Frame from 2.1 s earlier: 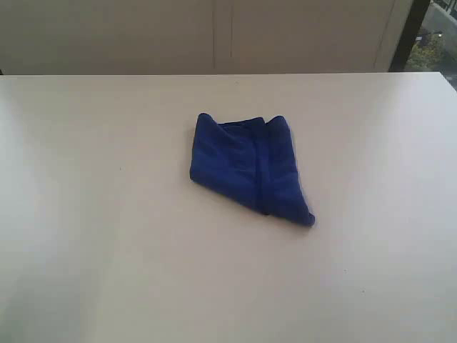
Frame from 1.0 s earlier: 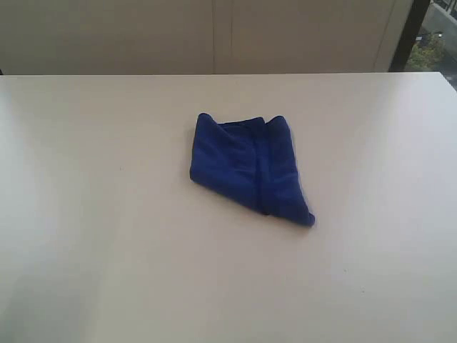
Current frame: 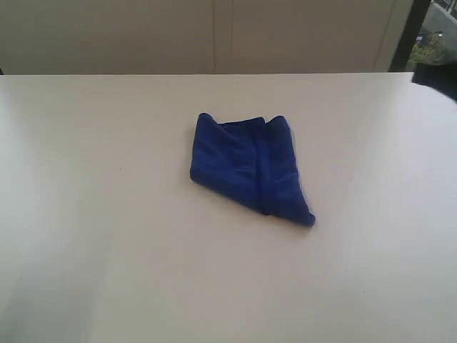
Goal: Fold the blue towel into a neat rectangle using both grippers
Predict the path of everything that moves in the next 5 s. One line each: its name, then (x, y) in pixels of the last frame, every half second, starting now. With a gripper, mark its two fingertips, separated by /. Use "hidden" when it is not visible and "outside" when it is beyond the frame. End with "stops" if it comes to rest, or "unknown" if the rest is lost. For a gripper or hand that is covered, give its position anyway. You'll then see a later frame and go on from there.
robot's right gripper: (440, 78)/(440, 78) (285, 95)/(285, 95) (259, 112)/(270, 111) (251, 116)/(262, 115) (249, 120)/(259, 119) (257, 114)/(257, 114) (246, 122)/(247, 122) (250, 124)/(251, 124) (231, 142)/(231, 142) (228, 145)/(229, 145) (253, 118)/(254, 118)

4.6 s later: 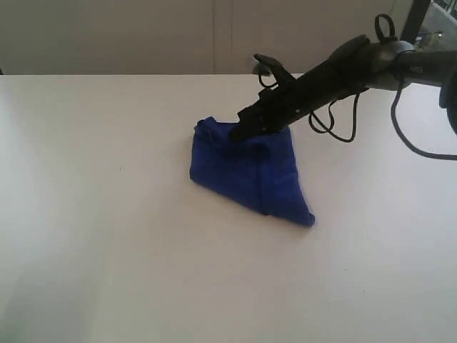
blue towel: (251, 167) (251, 167) (251, 166) (251, 166) (251, 168) (251, 169) (251, 169) (252, 169) (252, 169) (250, 164) (224, 137)
robot's left gripper: outside outside outside outside (112, 142)/(115, 141) (198, 128)/(201, 127) (211, 144)/(235, 138) (215, 153)/(239, 146) (225, 144)/(230, 142) (201, 113)/(204, 113) (109, 94)/(113, 95)
robot's right gripper: (230, 140)/(230, 140) (257, 116)/(258, 116) (263, 114)/(264, 114) (263, 114)/(264, 114) (266, 122)/(267, 122) (269, 127)/(270, 127) (269, 127)/(270, 126) (269, 126)/(270, 126) (269, 126)/(270, 126) (275, 121)/(276, 121) (320, 105)/(321, 105)

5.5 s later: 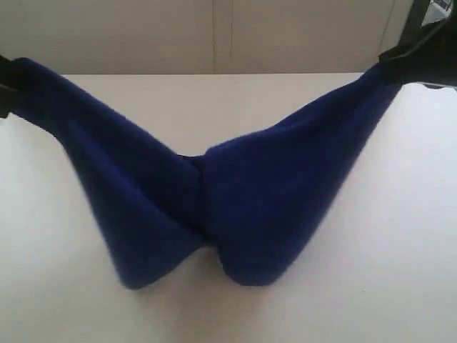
blue towel: (211, 175) (237, 202) (239, 229) (233, 237) (228, 226) (226, 208) (227, 177) (234, 216) (237, 248) (240, 234) (235, 209)
robot's left gripper: (11, 73)/(15, 74) outside outside outside (58, 139)/(61, 140) (34, 123)/(37, 124) outside outside (29, 146)/(33, 146) (61, 141)/(64, 142) (54, 135)/(58, 135)
robot's right gripper: (388, 62)/(389, 61) outside outside outside (392, 129)/(393, 129) (403, 111)/(404, 111) outside outside (434, 104)/(435, 104) (388, 119)/(389, 119) (407, 119)/(408, 119)

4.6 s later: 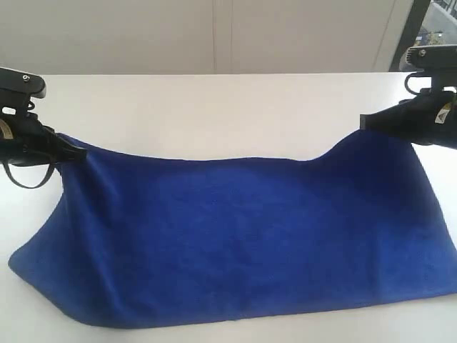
blue towel: (240, 233) (234, 202) (232, 170) (238, 212) (236, 238) (238, 227) (241, 213) (234, 196) (230, 191) (228, 195) (226, 197)
robot's left gripper: (60, 143)/(63, 144) (54, 134)/(57, 134) outside outside outside (66, 143)/(69, 143) (70, 124)/(73, 124) (71, 123)/(74, 123) (65, 128)/(68, 128) (61, 132)/(76, 132) (51, 121)/(84, 122)
robot's right gripper: (391, 118)/(392, 118) (412, 118)/(413, 118) outside outside outside (408, 124)/(409, 124) (399, 110)/(400, 110) (394, 110)/(395, 110) (389, 110)/(390, 110) (385, 110)/(394, 110) (375, 111)/(404, 111)

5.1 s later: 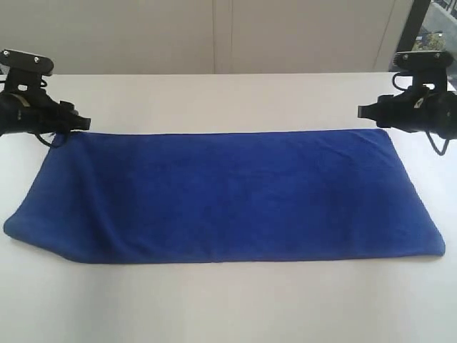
blue towel: (226, 197) (226, 197) (226, 197) (226, 197) (226, 197) (229, 197) (230, 197) (230, 197) (233, 197) stops
robot's left gripper: (47, 111)/(80, 114) (21, 130)/(24, 131) outside/(2, 208) (5, 225)/(8, 224) (2, 232)/(5, 232) (44, 202)/(46, 202) (67, 183)/(69, 183) (11, 211)/(14, 212) (16, 230)/(19, 231) (64, 204)/(67, 204) (86, 194)/(89, 194)
robot's right gripper: (374, 113)/(404, 113) (398, 127)/(402, 127) (392, 135)/(396, 134) (392, 132)/(396, 131) (392, 131)/(396, 131) (391, 128)/(396, 128) (391, 128)/(395, 127) (391, 130)/(395, 129) (391, 130)/(395, 130) (390, 125)/(395, 125) (390, 125)/(395, 124)

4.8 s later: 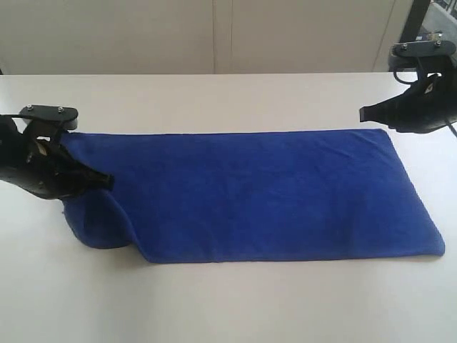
blue towel: (241, 197) (231, 196) (221, 195) (216, 195) (216, 195) (220, 194) stops
robot's left gripper: (83, 190)/(85, 189) (92, 181)/(95, 181) (75, 191)/(78, 191) (59, 191)/(62, 191) (17, 182)/(20, 182) outside outside (4, 218)/(7, 217) (23, 206)/(26, 206) (33, 203)/(36, 203) outside/(20, 210)
robot's right gripper: (390, 125)/(395, 124) (390, 125)/(395, 124) (390, 125)/(395, 124) (390, 127)/(395, 127) (373, 181)/(373, 181) (384, 181)/(384, 181) stops

